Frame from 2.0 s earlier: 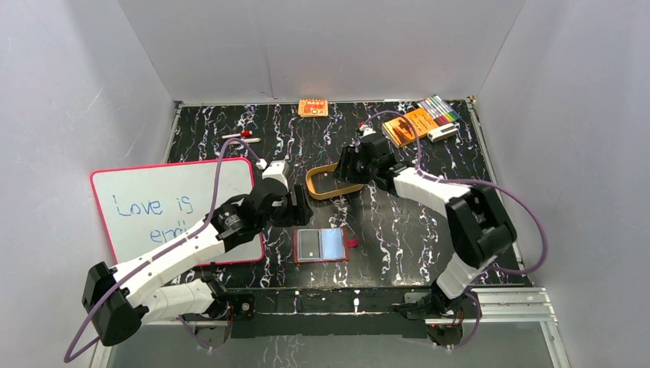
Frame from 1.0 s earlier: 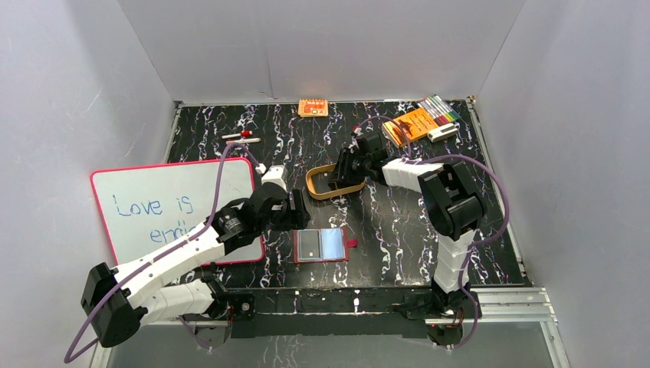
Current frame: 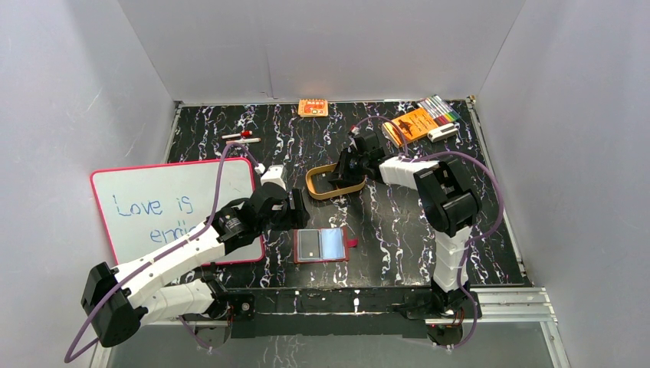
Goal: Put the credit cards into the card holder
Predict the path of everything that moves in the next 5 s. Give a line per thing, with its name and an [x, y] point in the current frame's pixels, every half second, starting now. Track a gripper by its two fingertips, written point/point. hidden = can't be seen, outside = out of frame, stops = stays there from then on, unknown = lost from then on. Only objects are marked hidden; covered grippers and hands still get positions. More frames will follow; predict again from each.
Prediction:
black credit card: [340, 180] [341, 180] [342, 179] [339, 174] [343, 177] [347, 217] [350, 238] [350, 241] [352, 243] stops
robot's left gripper: [286, 216]/[308, 215] [286, 216]/[308, 215] [285, 216]/[307, 215] [281, 216]/[304, 215] [281, 217]/[303, 215] [292, 227]/[310, 226] [295, 238]/[312, 238] stops
robot's right gripper: [330, 179]/[331, 180] [336, 178]/[336, 178] [338, 175]/[338, 175] [346, 166]/[346, 166] [351, 164]/[351, 164] [351, 207]/[351, 207] [353, 231]/[353, 231] [353, 233]/[353, 233] [354, 237]/[354, 237] stops

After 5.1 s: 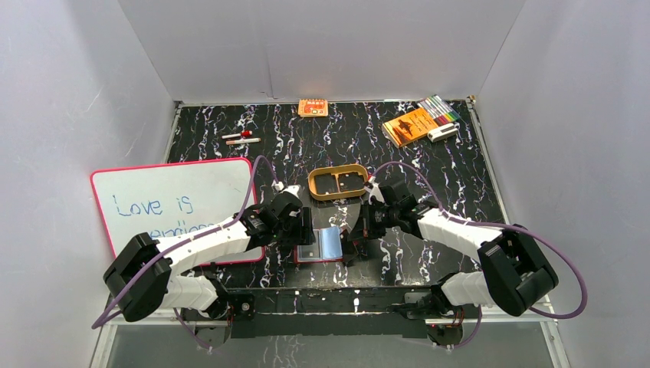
robot's left gripper: [298, 239]/[314, 239] [311, 235]/[327, 235] [311, 238]/[327, 238] [307, 235]/[322, 235] [305, 236]/[321, 237] [304, 238]/[320, 238] [304, 238]/[320, 238] [304, 238]/[320, 238] [305, 238]/[321, 238] [313, 236]/[330, 236] [313, 235]/[324, 236]

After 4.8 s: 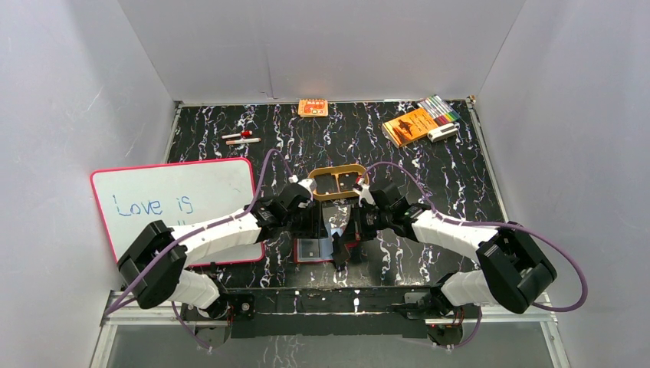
black credit card: [339, 250] [333, 250] [330, 252] [329, 241] [328, 237] [328, 237] [327, 239] stops
robot's left gripper: [315, 235]/[327, 235] [307, 233]/[326, 233] [303, 231]/[320, 231] [298, 237]/[304, 237] [291, 240]/[295, 240] [288, 244]/[291, 243] stops
robot's right gripper: [339, 241]/[339, 241] [335, 241]/[335, 241] [331, 244]/[331, 244] [333, 232]/[333, 232] [332, 228]/[332, 228] [331, 229]/[331, 229] [331, 233]/[331, 233] stops

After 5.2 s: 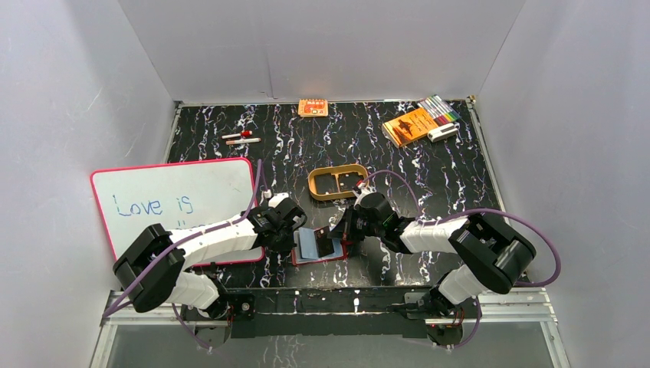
black credit card: [324, 242] [323, 241] [321, 241] [320, 242] [317, 243] [313, 247] stops
robot's right gripper: [329, 235]/[329, 235] [327, 234]/[327, 234] [325, 234]/[325, 234] [324, 236]/[324, 236] [322, 238]/[322, 238] [318, 241]/[318, 241] [317, 243]/[321, 245] [314, 243]/[321, 247] [310, 243]/[317, 246] [308, 242]/[316, 244] [316, 222]/[337, 222]

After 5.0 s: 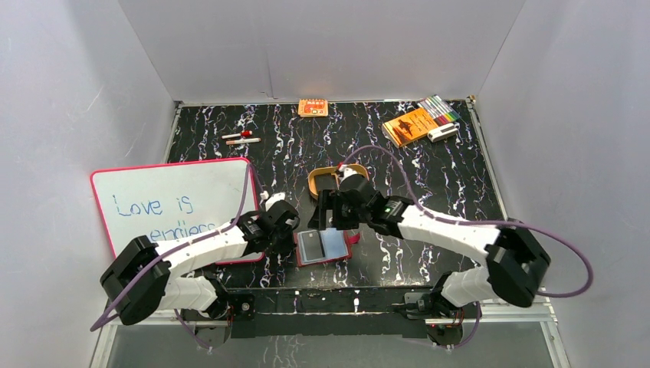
red card holder: [323, 246] [324, 246] [324, 246] [329, 243] [337, 238] stops
black credit card: [313, 246] [313, 246] [313, 246] [319, 244] [330, 240] [331, 239] hidden hidden hidden hidden hidden
robot's left gripper: [292, 245]/[295, 245] [285, 239]/[300, 237] [284, 238]/[300, 235] [288, 238]/[302, 236] [304, 235]/[314, 235] [308, 238]/[311, 238] [308, 239]/[311, 239] [305, 230]/[308, 230] [306, 221]/[313, 219] [325, 221]/[329, 221] [325, 231]/[328, 231]
robot's right gripper: [310, 224]/[331, 224] [351, 234]/[368, 235] [352, 235]/[359, 235] [359, 229]/[359, 229] [357, 218]/[357, 218] [333, 226]/[333, 226] [320, 238]/[326, 236] [318, 240]/[328, 236] [316, 245]/[329, 240] stops

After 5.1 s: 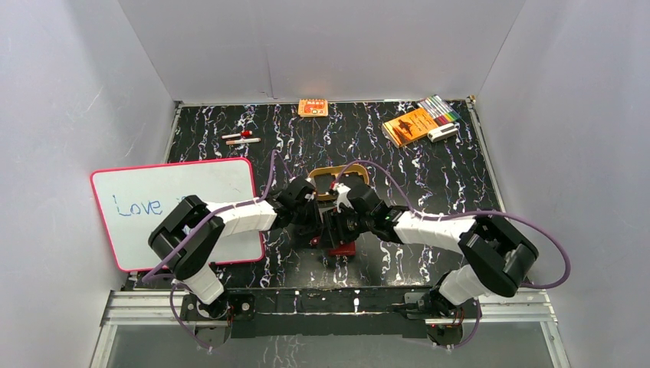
red card holder: [341, 238] [342, 237] [341, 237] [341, 237] [341, 237] [341, 237] [340, 237] [340, 236] [339, 229] [338, 185] [334, 119]
robot's left gripper: [324, 232]/[326, 232] [323, 232]/[325, 232] [316, 225]/[322, 223] [335, 229]/[342, 227] [330, 235]/[337, 234] [330, 235]/[337, 234] [330, 235]/[336, 234] [328, 236]/[334, 235] [327, 236]/[334, 235] [307, 187]/[328, 180] [262, 126]/[289, 115]
robot's right gripper: [317, 246]/[330, 240] [333, 231]/[347, 228] [348, 239]/[363, 239] [350, 238]/[366, 240] [349, 240]/[364, 242] [345, 239]/[358, 244] [343, 240]/[351, 244] [339, 241]/[345, 244] [339, 242]/[342, 243] [343, 191]/[347, 190] [342, 125]/[347, 121]

